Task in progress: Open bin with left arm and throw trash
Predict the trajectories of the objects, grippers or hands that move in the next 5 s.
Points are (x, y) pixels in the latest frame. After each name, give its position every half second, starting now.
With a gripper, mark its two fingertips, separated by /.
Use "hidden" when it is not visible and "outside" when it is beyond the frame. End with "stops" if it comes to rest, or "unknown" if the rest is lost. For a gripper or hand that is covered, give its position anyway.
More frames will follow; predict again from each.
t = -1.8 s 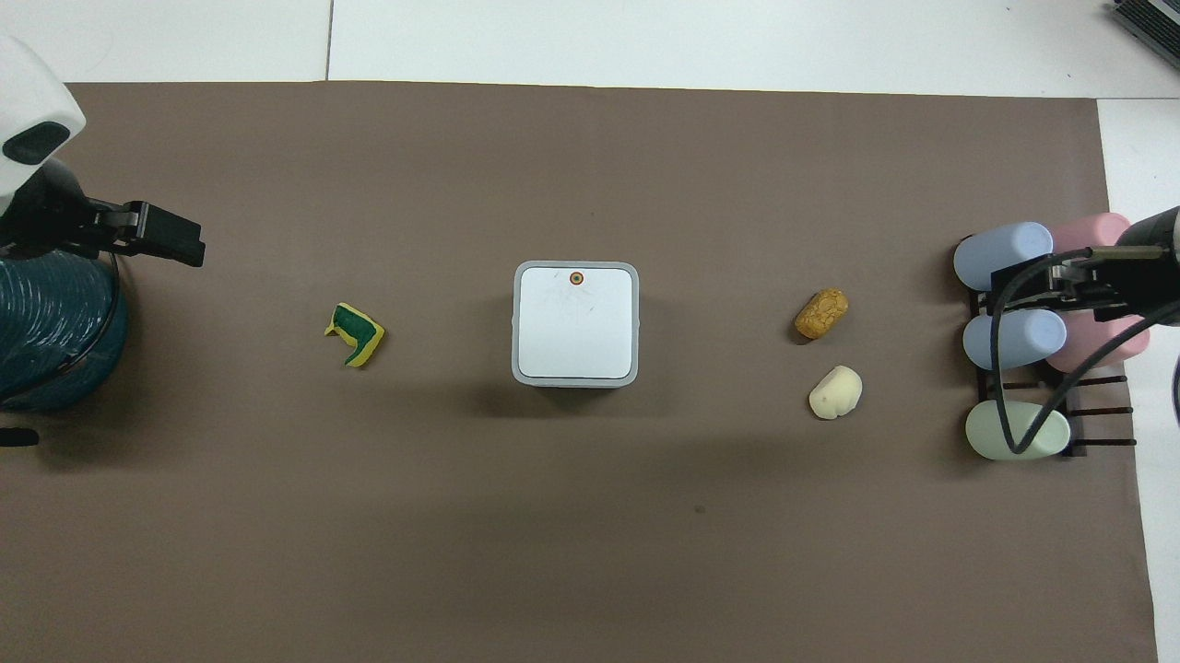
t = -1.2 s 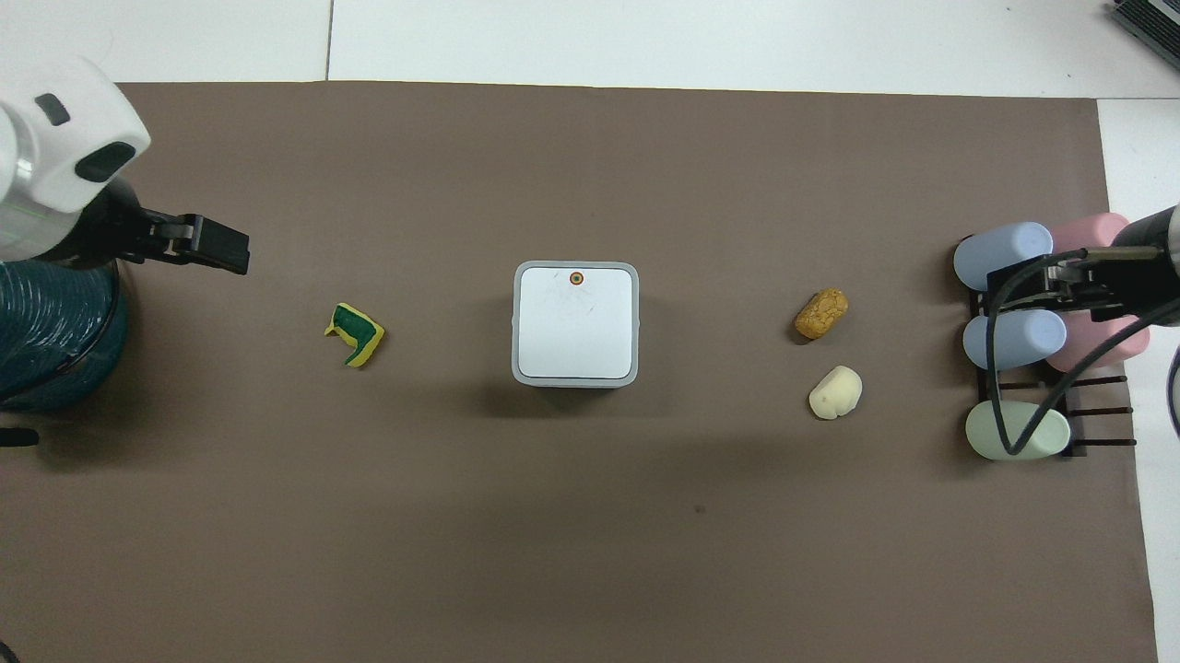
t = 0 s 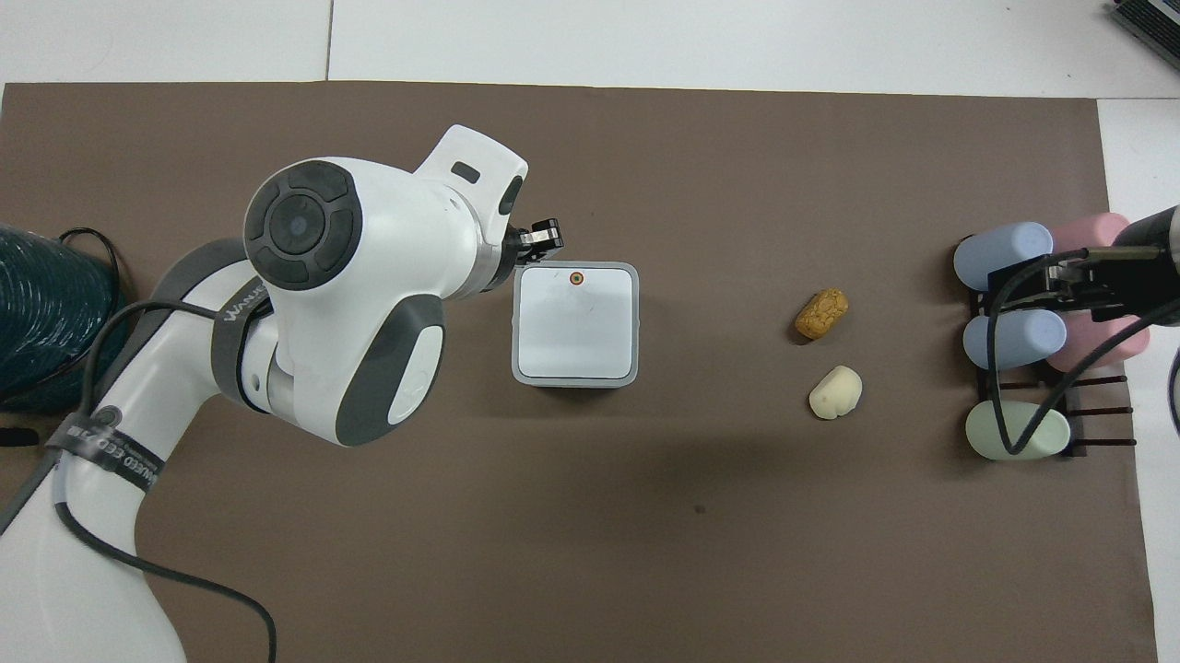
white bin lid: (575, 322) (575, 322) (575, 322) (575, 331) (575, 361) stops
robot's left gripper: (533, 249)/(518, 254) (579, 270)/(567, 274) (588, 282)/(577, 285) (565, 281)/(547, 286) (407, 252)/(378, 260) (346, 218)/(289, 227) (339, 293)/(268, 299) (357, 326)/(298, 330) (384, 309)/(336, 314) (381, 315)/(357, 317) (358, 293)/(355, 294)
robot's right gripper: (1094, 308)/(993, 304) (1095, 309)/(994, 304) (1095, 309)/(994, 304) (1095, 305)/(993, 300) (1050, 287)/(958, 282) (989, 301)/(909, 292) (918, 285)/(850, 277) (878, 298)/(815, 294) (862, 307)/(800, 303) (850, 295)/(796, 292) (836, 306)/(811, 305)

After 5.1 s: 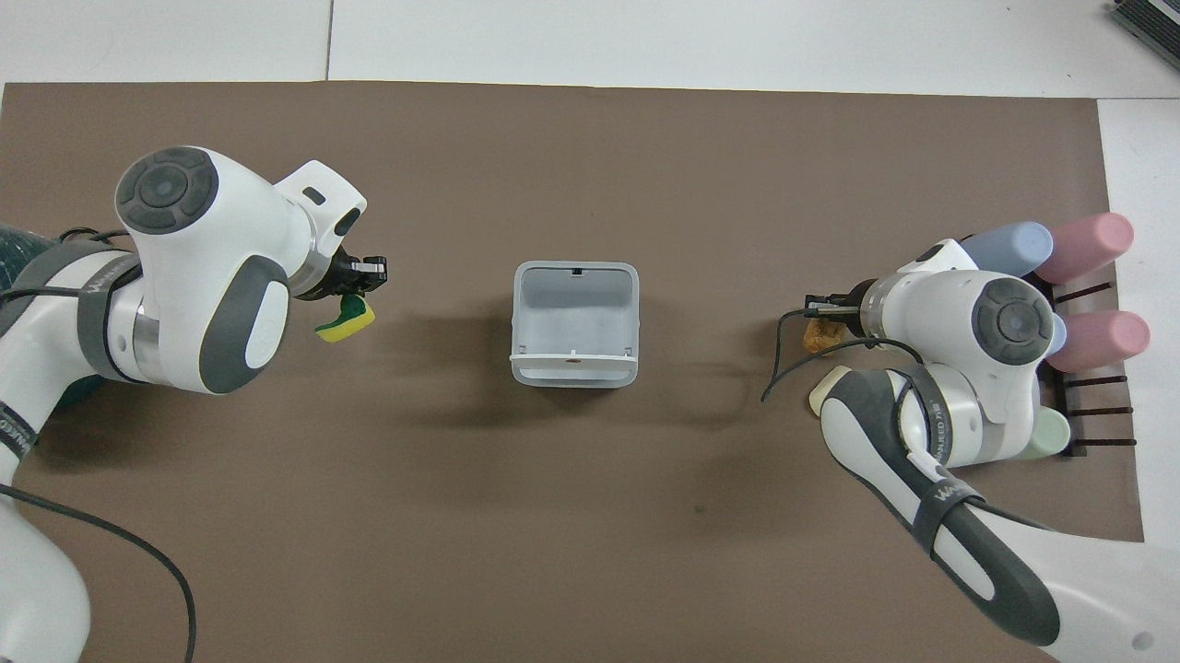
yellow-green sponge: (343, 315) (446, 315) (543, 310) (578, 315) (607, 325) stops
orange-brown lump: (824, 328) (840, 310) (843, 309) (843, 306) (841, 300) (799, 288) (699, 284) (610, 295) (558, 322) (556, 348) (570, 347)
robot's left gripper: (356, 286)/(352, 286) (456, 280)/(451, 281) (549, 270)/(545, 271) (587, 278)/(577, 281) (606, 271)/(543, 288) (446, 240)/(370, 260) (253, 223)/(157, 237) (201, 248)/(98, 254) (204, 252)/(101, 258) (203, 253)/(101, 258) (222, 267)/(124, 271)
robot's right gripper: (841, 307)/(815, 305) (858, 285)/(832, 284) (860, 288)/(834, 286) (860, 286)/(833, 284) (858, 276)/(831, 274) (824, 262)/(795, 259) (718, 264)/(689, 257) (634, 266)/(607, 257) (598, 297)/(559, 286) (631, 289)/(568, 269) (734, 293)/(662, 269)

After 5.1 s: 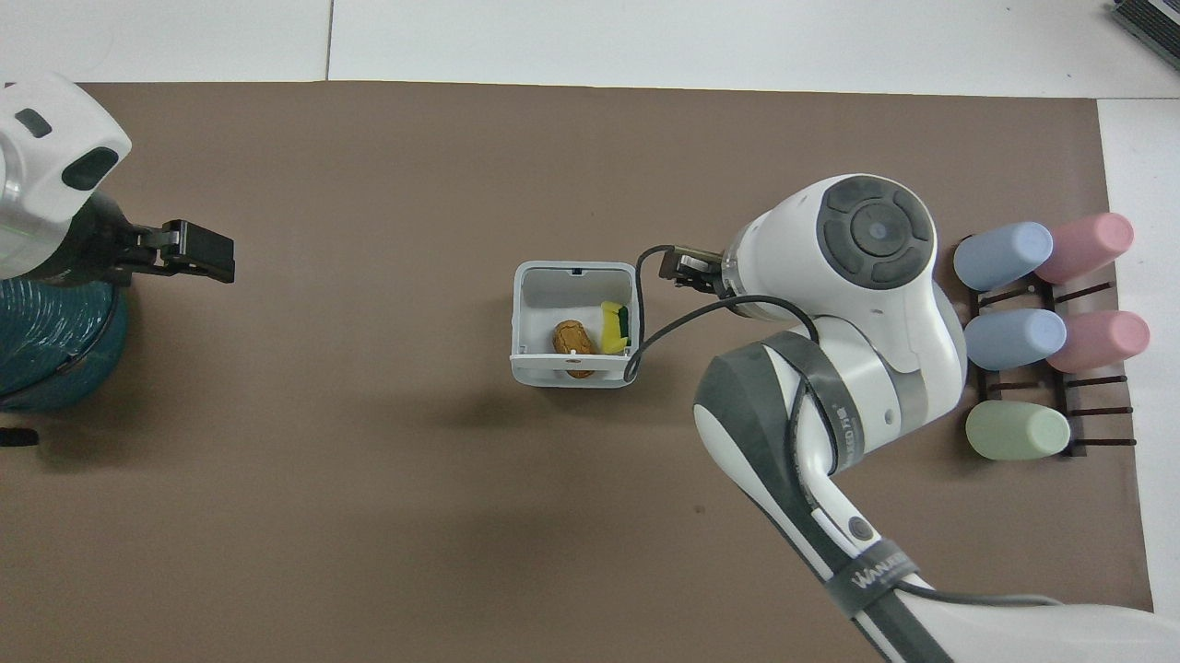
cream-white lump: hidden (835, 392) (835, 392) (832, 392) (832, 369) (788, 299) (705, 269) (605, 285) (575, 318) (567, 309) (564, 306)
robot's right gripper: (758, 303)/(686, 281) (831, 362)/(764, 342) (865, 390)/(802, 376) (851, 377)/(829, 373) (841, 357)/(834, 356) (828, 264)/(822, 262) (726, 235)/(720, 233) (621, 261)/(615, 258) (593, 293)/(577, 287) (642, 289)/(574, 265) (757, 288)/(681, 262)

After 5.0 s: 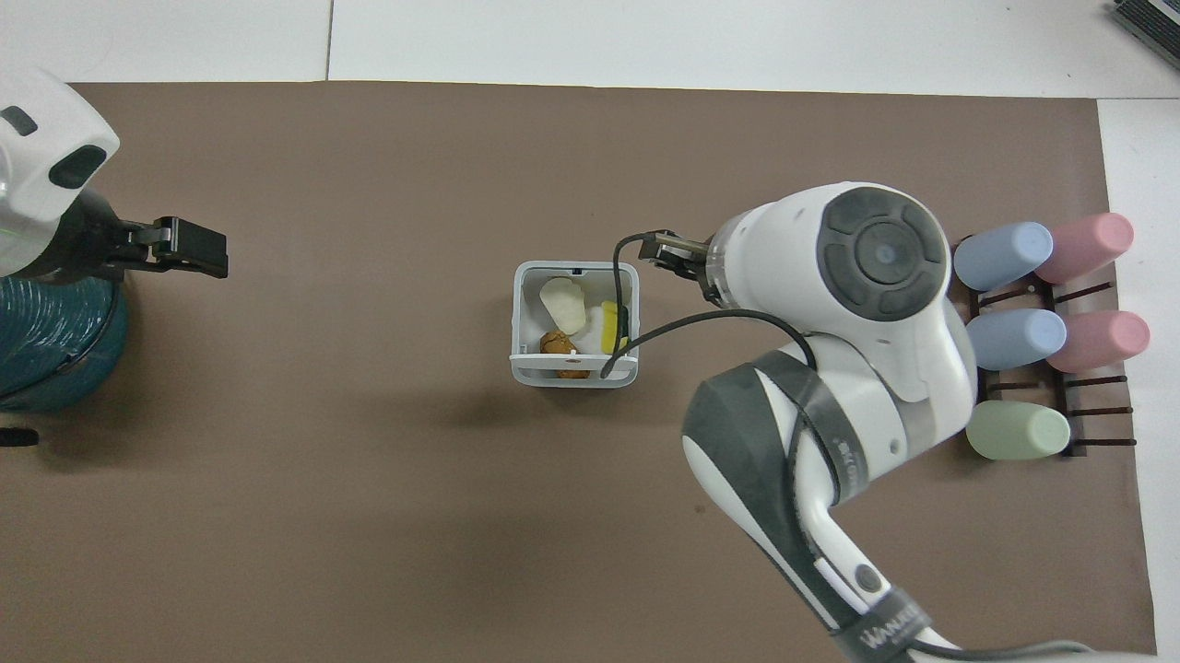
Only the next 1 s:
robot's left gripper: (215, 263)/(116, 267) (222, 273)/(125, 276) (228, 283)/(132, 287)
robot's right gripper: (742, 286)/(667, 260) (924, 310)/(837, 290) (1057, 293)/(959, 279)

